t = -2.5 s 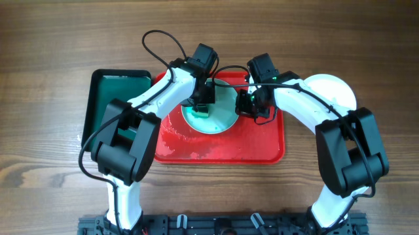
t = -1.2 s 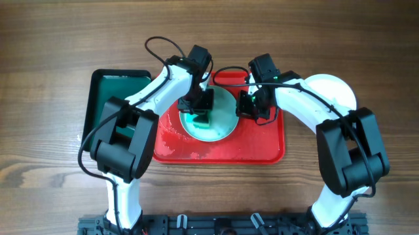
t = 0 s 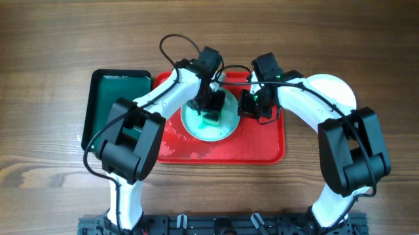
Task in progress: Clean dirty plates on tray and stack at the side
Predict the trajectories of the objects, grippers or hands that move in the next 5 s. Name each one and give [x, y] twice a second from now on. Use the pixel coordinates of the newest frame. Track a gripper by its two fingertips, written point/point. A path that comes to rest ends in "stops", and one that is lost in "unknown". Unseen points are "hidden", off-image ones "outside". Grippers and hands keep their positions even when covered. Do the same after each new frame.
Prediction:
light teal plate: [210, 114] [209, 112] [208, 113] [208, 111] [208, 111] [206, 109] [200, 106] [197, 104] [196, 105] [206, 103] [228, 93]
green sponge: [211, 117] [202, 107] [201, 114] [205, 114] [196, 118] [204, 107] [188, 96] [174, 88] [171, 87] stops
robot's left gripper: [216, 110]/[216, 110] [193, 102]/[193, 102] [211, 120]/[211, 120] [197, 100]/[197, 100] [206, 119]/[206, 119] [195, 98]/[195, 98] [180, 78]/[180, 78] [172, 79]/[172, 79] stops
robot's right gripper: [239, 114]/[240, 114] [238, 113]/[238, 113] [238, 114]/[238, 114] [237, 113]/[237, 113] [238, 113]/[238, 113] [237, 111]/[237, 111] [230, 109]/[235, 110] [231, 102]/[241, 104] [221, 107]/[226, 107] [230, 112]/[230, 112] [266, 90]/[266, 90]

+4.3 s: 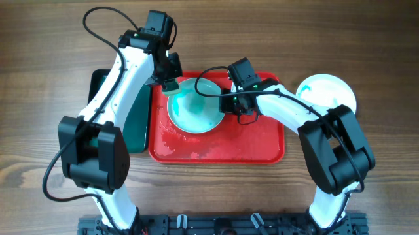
light teal plate: [196, 106] [222, 99] [238, 84] [244, 84] [234, 95] [244, 95] [314, 90] [325, 98] stops
green sponge: [171, 87] [171, 87] [171, 87] [171, 87] [171, 87] [171, 87] [171, 87] [148, 94] [129, 103] [132, 117] [132, 117]
robot's left gripper: [169, 78]/[169, 78] [170, 77]/[170, 77] [169, 78]/[170, 77] [169, 78]/[170, 77] [169, 78]/[170, 77] [169, 78]/[169, 78] [169, 78]/[169, 78] [147, 81]/[147, 81] [120, 93]/[120, 93] [128, 108]/[130, 108] [110, 106]/[136, 95]
robot's right gripper: [224, 107]/[224, 107] [254, 96]/[255, 96] [268, 85]/[268, 85] [264, 83]/[264, 83] [257, 97]/[257, 97] [280, 93]/[280, 93] [354, 100]/[354, 100] [347, 111]/[355, 119] [331, 85]/[354, 100] [305, 83]/[331, 92] [304, 83]/[330, 92]

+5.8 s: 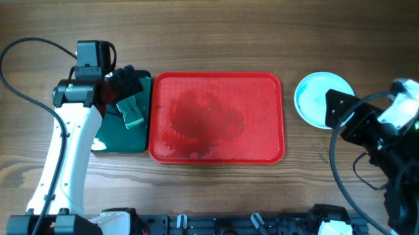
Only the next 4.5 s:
robot's left gripper: [101, 95]/[133, 81] [101, 95]/[133, 81] [101, 95]/[133, 81] [101, 95]/[133, 81] [101, 95]/[133, 81] [80, 102]/[114, 87] [97, 121]/[130, 115] [106, 126]/[139, 122] stops
robot's right gripper: [330, 91]/[363, 105] [329, 85]/[370, 87] [303, 118]/[335, 118] [313, 116]/[342, 121] stops

